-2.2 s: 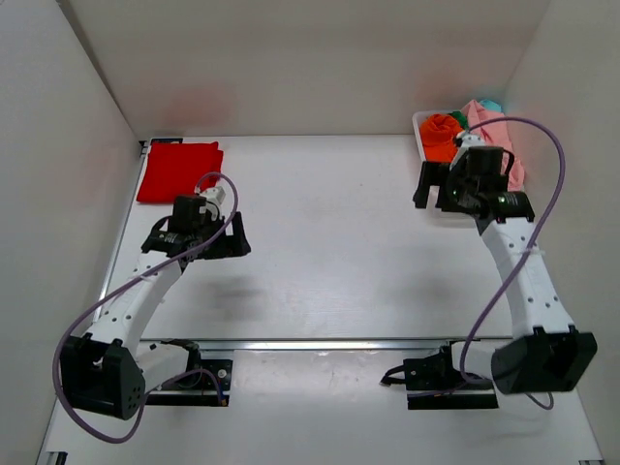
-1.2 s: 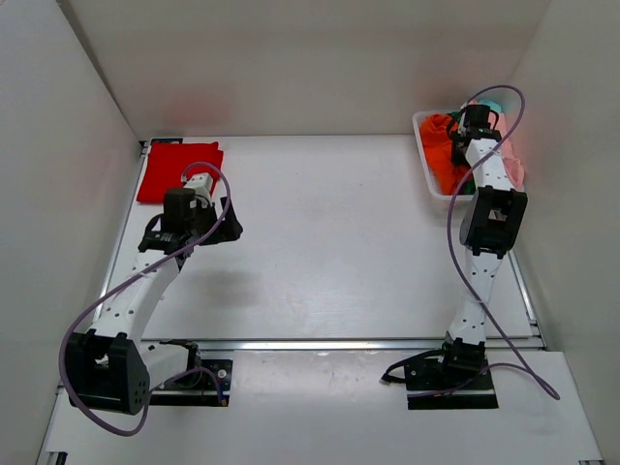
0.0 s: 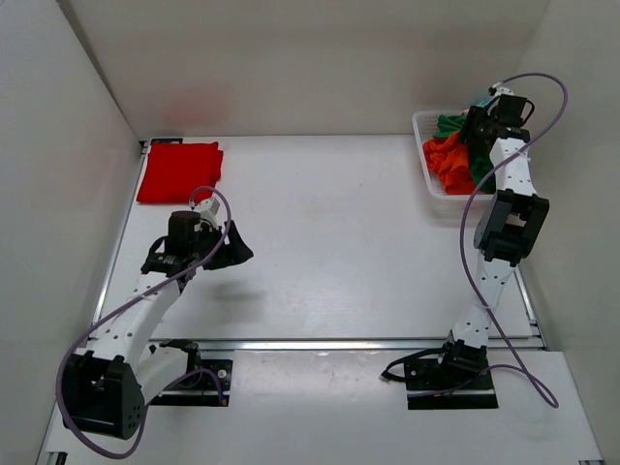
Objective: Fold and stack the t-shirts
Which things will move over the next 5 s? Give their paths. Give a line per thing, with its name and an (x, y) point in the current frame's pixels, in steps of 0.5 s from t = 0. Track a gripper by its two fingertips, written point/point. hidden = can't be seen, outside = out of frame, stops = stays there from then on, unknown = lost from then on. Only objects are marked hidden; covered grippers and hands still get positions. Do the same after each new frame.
orange t-shirt: (449, 164) (449, 164) (449, 164) (449, 164) (454, 134) (427, 136) (374, 176) (384, 206) (360, 202) (324, 191) (306, 198)
green t-shirt: (472, 150) (475, 153) (478, 155) (477, 155) (473, 157) (465, 161) (455, 166) stops
robot's left gripper: (230, 256)/(251, 252) (231, 261)/(252, 257) (229, 263)/(250, 258) (229, 265)/(250, 260) (231, 266)/(252, 261) (231, 253)/(243, 251) (231, 241)/(247, 237) (275, 251)/(285, 255) (313, 237)/(328, 244) (290, 198)/(290, 198) (212, 159)/(212, 159)
robot's right gripper: (458, 137)/(472, 140) (435, 130)/(449, 129) (438, 137)/(453, 135) (446, 142)/(457, 141) (458, 92)/(461, 92) (431, 29)/(435, 28) (400, 72)/(402, 70) (377, 118)/(378, 116) (370, 127)/(371, 125) (406, 122)/(407, 121) (428, 145)/(430, 144)

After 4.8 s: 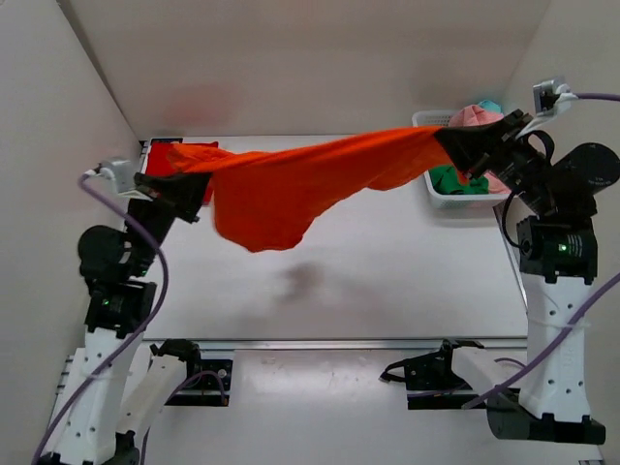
orange t-shirt: (301, 181) (312, 216) (283, 139) (297, 231) (299, 244) (299, 244) (299, 244) (290, 199) (274, 188) (302, 170) (300, 150)
robot's left gripper: (211, 163)/(211, 163) (227, 146)/(227, 146) (214, 102)/(214, 102) (242, 275)/(242, 275) (244, 268)/(244, 268) (244, 267)/(244, 267) (243, 266)/(243, 266) (202, 178)/(202, 178) (175, 128)/(175, 128) (226, 90)/(226, 90) (226, 180)/(245, 186)
robot's right gripper: (436, 128)/(438, 127) (401, 147)/(403, 146) (381, 144)/(383, 143) (372, 253)/(393, 250) (367, 213)/(378, 212) (334, 211)/(344, 209) (331, 219)/(333, 219) (388, 135)/(391, 134) (434, 131)/(437, 130) (383, 80)/(385, 79) (398, 171)/(400, 171)

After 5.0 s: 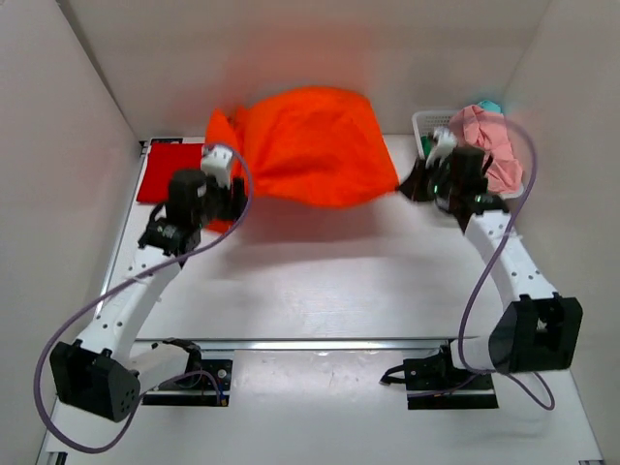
orange t-shirt: (300, 150) (298, 218) (301, 221) (303, 221) (302, 221) (301, 221) (302, 224) (304, 234) (304, 231) stops
robot's left gripper: (226, 197)/(246, 202) (237, 283)/(251, 281) (221, 280)/(238, 276) (216, 278)/(235, 274) (237, 272)/(237, 272) (211, 245)/(211, 245) (206, 250)/(206, 250) (209, 262)/(209, 262) (211, 245)/(211, 245) (213, 236)/(213, 236) (200, 232)/(214, 227)
robot's right gripper: (396, 190)/(398, 190) (402, 265)/(404, 266) (424, 265)/(426, 265) (425, 265)/(427, 265) (426, 260)/(428, 261) (426, 252)/(428, 253) (422, 263)/(424, 263) (425, 285)/(427, 285) (419, 277)/(421, 278) (417, 262)/(419, 263) (416, 249)/(424, 252)

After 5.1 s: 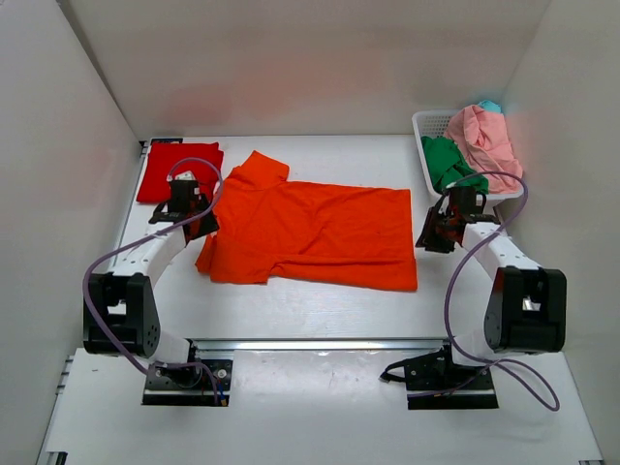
orange t-shirt: (304, 228) (304, 230) (304, 235) (309, 247) (311, 248) stops
robot's left gripper: (200, 231)/(213, 226) (226, 255)/(235, 253) (238, 271)/(243, 270) (227, 272)/(238, 270) (219, 280)/(230, 277) (225, 285)/(235, 283) (231, 287)/(231, 287) (233, 259)/(233, 259) (238, 240)/(238, 240) (237, 241)/(247, 239) (235, 274)/(244, 273)
robot's right gripper: (417, 244)/(425, 247) (379, 252)/(382, 253) (377, 271)/(381, 272) (392, 283)/(395, 284) (392, 283)/(395, 284) (392, 283)/(395, 284) (392, 283)/(395, 283) (392, 283)/(394, 284) (391, 283)/(393, 283) (392, 282)/(394, 283) (402, 281)/(404, 281)

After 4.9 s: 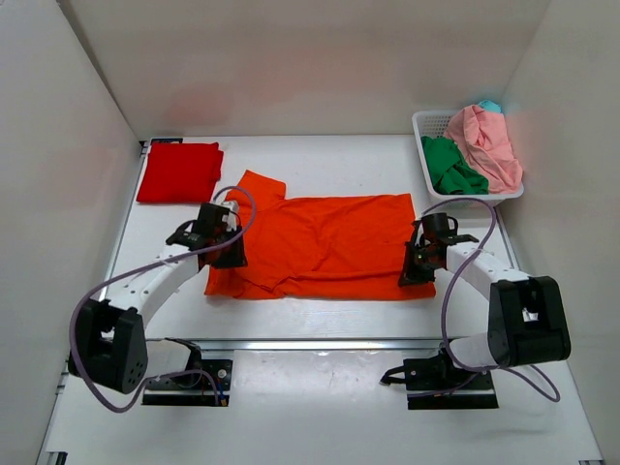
robot's left gripper: (236, 263)/(245, 263) (222, 283)/(230, 283) (221, 283)/(231, 284) (224, 187)/(243, 185) (232, 183)/(250, 183) (249, 195)/(249, 195) (249, 201)/(249, 201) (249, 203)/(249, 203) (249, 203)/(249, 203) (247, 202)/(247, 202) (244, 190)/(244, 190)
robot's right gripper: (399, 282)/(402, 283) (408, 283)/(411, 284) (419, 291)/(421, 291) (412, 236)/(417, 237) (401, 218)/(407, 219) (401, 216)/(406, 217) (404, 209)/(413, 211) (402, 193)/(415, 198) (397, 195)/(410, 200) (403, 198)/(405, 198) (403, 195)/(405, 195)

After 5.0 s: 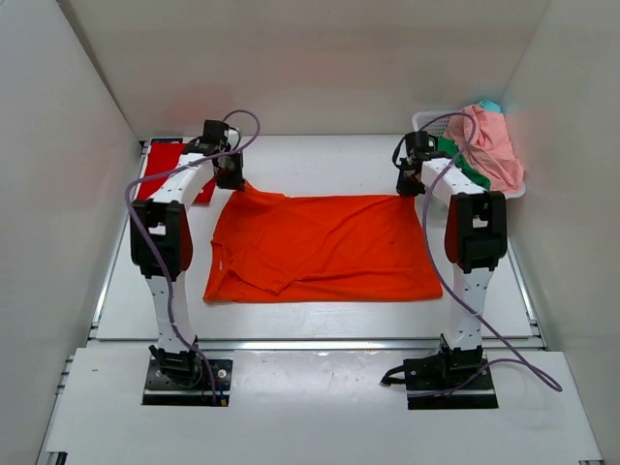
orange t-shirt: (319, 247) (322, 262) (322, 266) (323, 267) (323, 269) (324, 270) (329, 263) (320, 252) (302, 246) (290, 244) (288, 243)
robot's left gripper: (243, 189)/(243, 189) (233, 230)/(233, 230) (229, 249)/(229, 249) (231, 255)/(231, 255) (233, 272)/(233, 272) (229, 258)/(236, 258) (253, 258)/(256, 258) (293, 188)/(294, 187) (297, 183)/(299, 183) (292, 170)/(295, 169) (291, 146)/(299, 144)
robot's right gripper: (403, 195)/(405, 195) (407, 220)/(409, 221) (410, 233)/(412, 234) (409, 251)/(412, 251) (412, 254)/(414, 255) (411, 245)/(427, 249) (394, 250)/(407, 253) (349, 285)/(362, 287) (297, 303)/(309, 303) (277, 310)/(293, 304) (311, 292)/(329, 285)

